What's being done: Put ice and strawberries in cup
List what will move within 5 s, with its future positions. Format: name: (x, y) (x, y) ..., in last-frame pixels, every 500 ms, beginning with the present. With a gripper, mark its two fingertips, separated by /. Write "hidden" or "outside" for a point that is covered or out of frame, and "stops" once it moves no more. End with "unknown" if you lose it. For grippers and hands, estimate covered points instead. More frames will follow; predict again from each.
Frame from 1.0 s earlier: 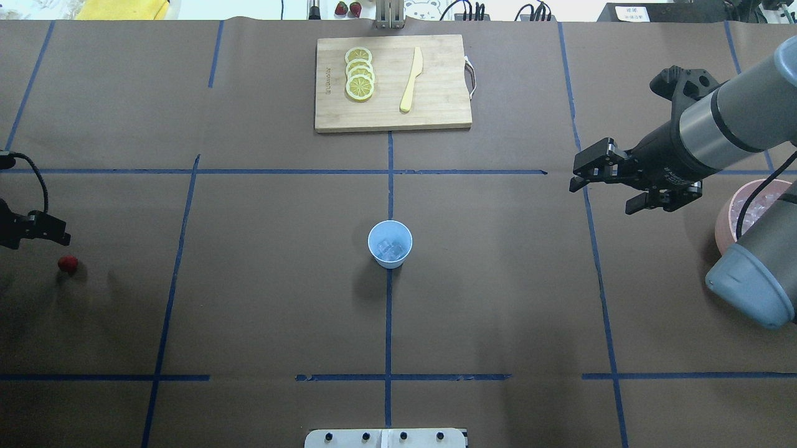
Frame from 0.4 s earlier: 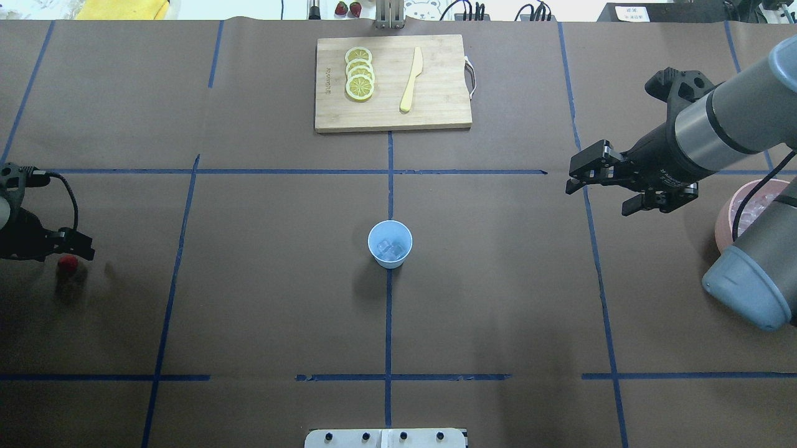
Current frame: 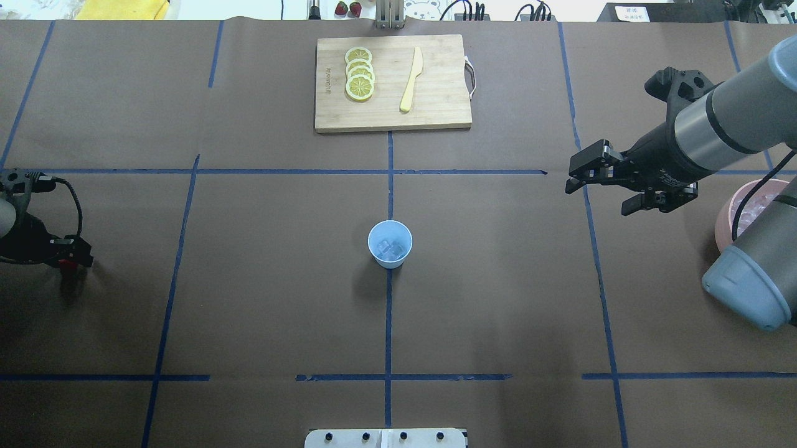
red strawberry: (68, 264) hidden hidden (331, 204) (347, 212) (371, 223) (384, 235) (392, 239) stops
left gripper: (77, 259)/(65, 268) (92, 252)/(84, 262) (190, 231)/(181, 241) (300, 207)/(288, 218) (354, 207)/(342, 218) (379, 218)/(365, 229) (392, 227)/(375, 239) (395, 207)/(358, 229) (292, 199)/(249, 215) (150, 206)/(113, 211) (35, 223)/(10, 224)
right gripper: (569, 190)/(624, 212) (565, 192)/(621, 213) (568, 191)/(624, 213) (573, 191)/(629, 213) (576, 191)/(632, 213) (578, 191)/(634, 214) (579, 192)/(635, 214) (591, 184)/(647, 206) (664, 172)/(721, 187) (745, 163)/(788, 172) (787, 163)/(796, 173)

